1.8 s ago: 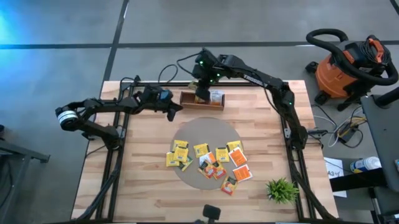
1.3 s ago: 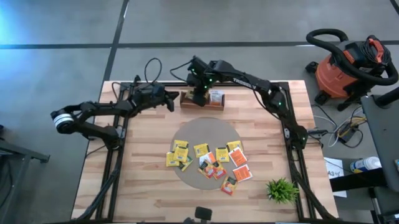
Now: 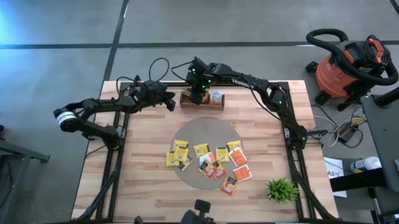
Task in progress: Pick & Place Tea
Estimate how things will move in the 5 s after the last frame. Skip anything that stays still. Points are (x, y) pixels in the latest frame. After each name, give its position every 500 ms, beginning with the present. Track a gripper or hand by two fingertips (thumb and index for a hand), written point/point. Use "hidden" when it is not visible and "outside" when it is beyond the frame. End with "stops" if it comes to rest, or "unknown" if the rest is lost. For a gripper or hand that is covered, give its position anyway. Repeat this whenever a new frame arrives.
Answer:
wooden tea box: (202, 101) (202, 101) (204, 101) (206, 101) stops
human hand: outside outside (211, 222)/(213, 217) (211, 221)/(214, 217) (215, 221)/(217, 217) (216, 222)/(218, 217) (215, 217)/(221, 212) (215, 212)/(223, 209) (216, 215)/(221, 211) (218, 219)/(218, 213) outside
robot's left gripper: (174, 93)/(175, 94) (176, 93)/(177, 94) (180, 97)/(181, 98) (184, 98)/(184, 99) (184, 99)/(184, 99) (188, 91)/(189, 91) (189, 92)/(189, 92) (188, 93)/(189, 94) (188, 94)/(188, 94) (186, 94)/(187, 94) (176, 92)/(177, 92)
robot's right gripper: (191, 93)/(191, 93) (192, 96)/(192, 96) (192, 95)/(192, 95) (195, 98)/(195, 98) (198, 95)/(198, 95) (198, 95)/(198, 94) (197, 96)/(197, 96) (196, 96)/(196, 95) (193, 88)/(194, 83) (195, 85)/(196, 81) (190, 75)/(191, 72)

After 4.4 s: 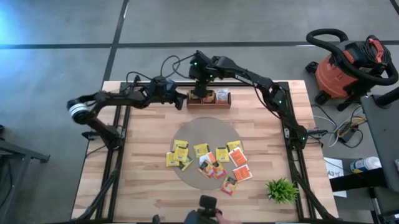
robot's left gripper: (187, 96)/(187, 96) (177, 90)/(178, 91) (170, 102)/(171, 102) (168, 109)/(168, 109) (170, 125)/(170, 125) (171, 136)/(172, 136) (172, 139)/(172, 139) (168, 146)/(169, 147) stops
robot's right gripper: (197, 85)/(198, 80) (191, 73)/(192, 71) (193, 96)/(194, 95) (214, 104)/(215, 103) (226, 125)/(226, 124) (225, 134)/(226, 134) (219, 133)/(220, 132) (201, 138)/(202, 138) (212, 157)/(213, 157) stops

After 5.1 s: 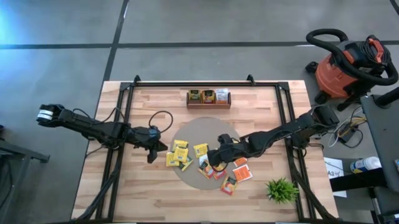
white and orange tea bag: (208, 160) (208, 160) (208, 160) (208, 160) (208, 160) (208, 162) (208, 163) (208, 164) (207, 142) (206, 115) (204, 99)
robot's left gripper: (167, 148)/(167, 149) (174, 146)/(174, 147) (193, 150)/(193, 151) (197, 159)/(198, 160) (201, 164)/(201, 165) (206, 163)/(206, 163) (205, 162)/(205, 163) (206, 158)/(207, 159) (196, 134)/(196, 135) (184, 111)/(184, 111) (193, 104)/(195, 107)
robot's right gripper: (211, 159)/(212, 159) (217, 160)/(217, 159) (220, 157)/(220, 154) (212, 153)/(213, 148) (212, 157)/(212, 153) (211, 161)/(211, 158) (207, 160)/(207, 159) (209, 160)/(209, 160) (205, 139)/(205, 139) (216, 98)/(216, 98) (216, 99)/(216, 99)

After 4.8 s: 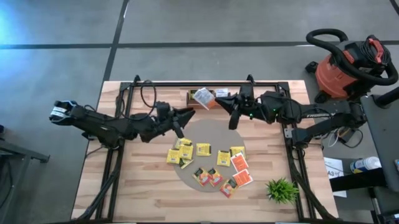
white and orange tea bag: (205, 98) (203, 100) (201, 101) (201, 107) (201, 113) (207, 120) (213, 123) (215, 121) (217, 111) (219, 101) (220, 96)
robot's left gripper: (193, 107)/(194, 109) (194, 104)/(196, 108) (204, 104)/(205, 108) (205, 105)/(205, 106) (202, 115)/(202, 115) (208, 122)/(208, 123) (215, 124)/(215, 125) (215, 124)/(215, 125) (214, 122)/(214, 123) (202, 118)/(205, 123) (180, 124)/(182, 129)
robot's right gripper: (215, 99)/(215, 99) (215, 100)/(215, 100) (212, 102)/(212, 102) (212, 103)/(212, 103) (220, 113)/(220, 113) (221, 121)/(221, 114) (219, 126)/(218, 119) (219, 125)/(218, 122) (217, 123)/(217, 122) (221, 108)/(221, 107) (222, 95)/(222, 95)

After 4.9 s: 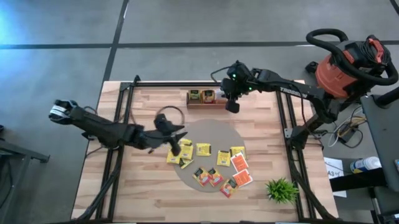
human hand: outside outside outside (264, 221)/(262, 216) (264, 220)/(260, 214) (265, 221)/(261, 214) (265, 219)/(261, 211) (264, 217)/(259, 207) outside outside outside
robot's left gripper: (184, 126)/(187, 131) (171, 115)/(173, 119) (175, 113)/(179, 117) (178, 111)/(182, 115) (177, 108)/(181, 111) (177, 108)/(181, 111) (177, 108)/(181, 111) (177, 109)/(181, 112) (184, 117)/(187, 120) (185, 131)/(187, 134) (174, 145)/(176, 149)
robot's right gripper: (222, 97)/(222, 97) (220, 99)/(220, 99) (223, 96)/(223, 96) (222, 98)/(222, 98) (222, 98)/(222, 98) (224, 95)/(224, 94) (225, 93)/(225, 90) (226, 77)/(227, 74) (232, 104)/(233, 102) (240, 129)/(242, 128) (207, 150)/(208, 149)

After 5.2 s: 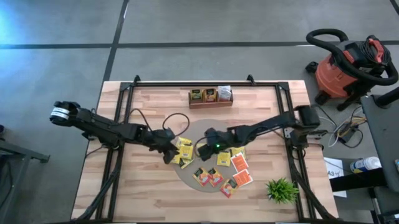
green and yellow tea bag: (186, 152) (186, 150) (186, 150) (186, 149) (187, 145) (193, 132) (199, 118) (204, 107) stops
robot's left gripper: (178, 149)/(179, 153) (180, 154)/(182, 157) (181, 153)/(182, 157) (181, 153)/(183, 157) (182, 152)/(184, 156) (184, 138)/(187, 140) (189, 112)/(189, 111) (193, 112)/(194, 109) (197, 111)/(198, 108) (202, 109)/(203, 109) (199, 103)/(199, 103)
robot's right gripper: (201, 153)/(203, 152) (190, 153)/(191, 152) (192, 152)/(194, 151) (190, 151)/(193, 150) (190, 150)/(191, 149) (202, 131)/(202, 131) (206, 112)/(206, 112) (207, 108)/(207, 108) stops

